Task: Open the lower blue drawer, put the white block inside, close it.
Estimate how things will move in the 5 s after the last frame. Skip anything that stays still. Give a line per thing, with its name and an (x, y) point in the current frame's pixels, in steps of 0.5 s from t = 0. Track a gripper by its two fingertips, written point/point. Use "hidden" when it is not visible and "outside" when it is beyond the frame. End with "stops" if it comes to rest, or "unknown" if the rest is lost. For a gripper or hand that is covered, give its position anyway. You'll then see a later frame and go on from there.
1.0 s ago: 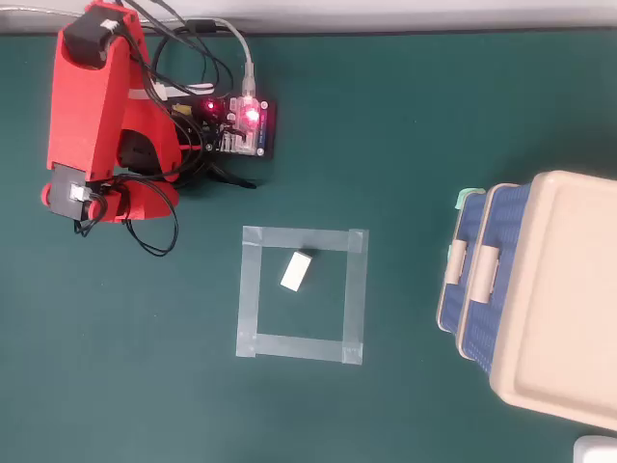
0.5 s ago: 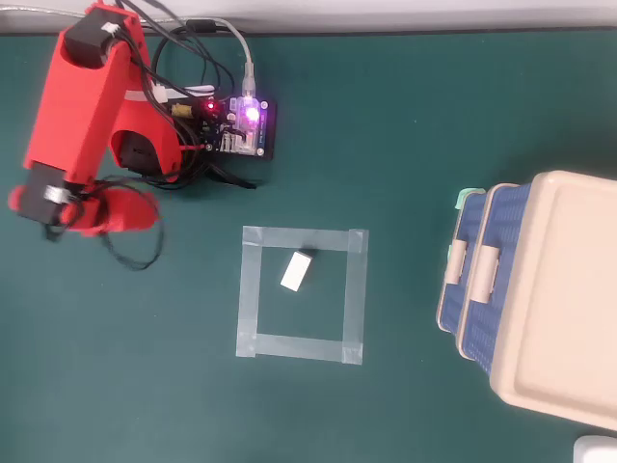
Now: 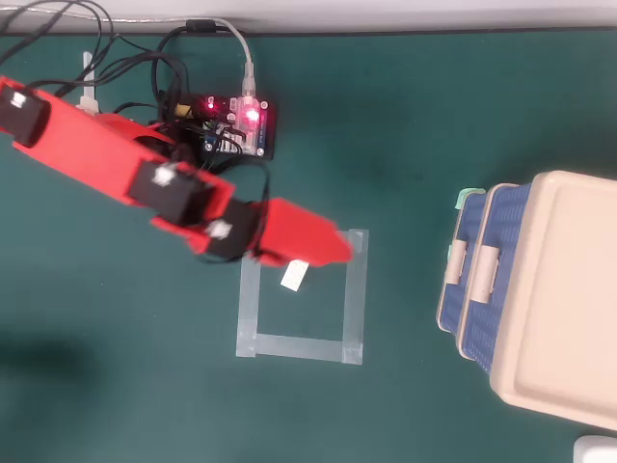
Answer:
white block: (296, 271) (296, 271) (296, 271) (296, 271) (287, 283) (287, 283) (287, 283) hidden (282, 311) (399, 263) (437, 238)
blue drawer with beige handle: (510, 273) (510, 273) (510, 273) (508, 273) (433, 258) stops
gripper: (329, 260)/(354, 258) (394, 239)/(402, 234) (462, 264)/(470, 260) (454, 268)/(457, 267) (347, 265)/(347, 265) (280, 273)/(304, 278) (277, 288)/(304, 288) (289, 285)/(308, 284) (278, 305)/(287, 306) (430, 247)/(440, 247) (363, 236)/(392, 234)

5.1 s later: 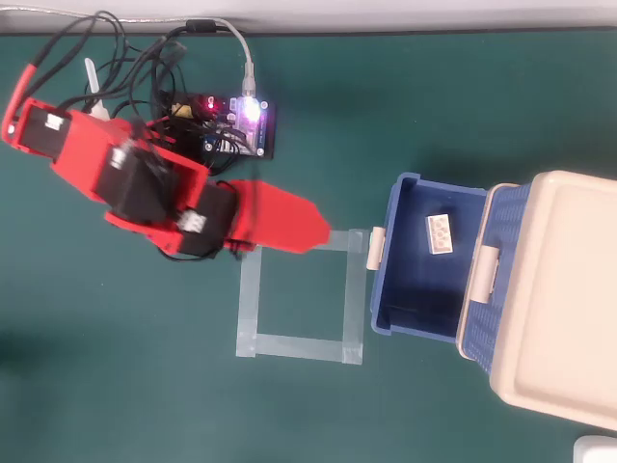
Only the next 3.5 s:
white block: (440, 234) (460, 236) hidden hidden hidden hidden hidden hidden
blue drawer with beige handle: (433, 258) (465, 263) (510, 273) stops
gripper: (296, 233)/(327, 230) (377, 264)/(405, 261) (437, 261)/(467, 256) (171, 307)/(202, 315) (162, 211)/(188, 205) (161, 202)/(186, 196) stops

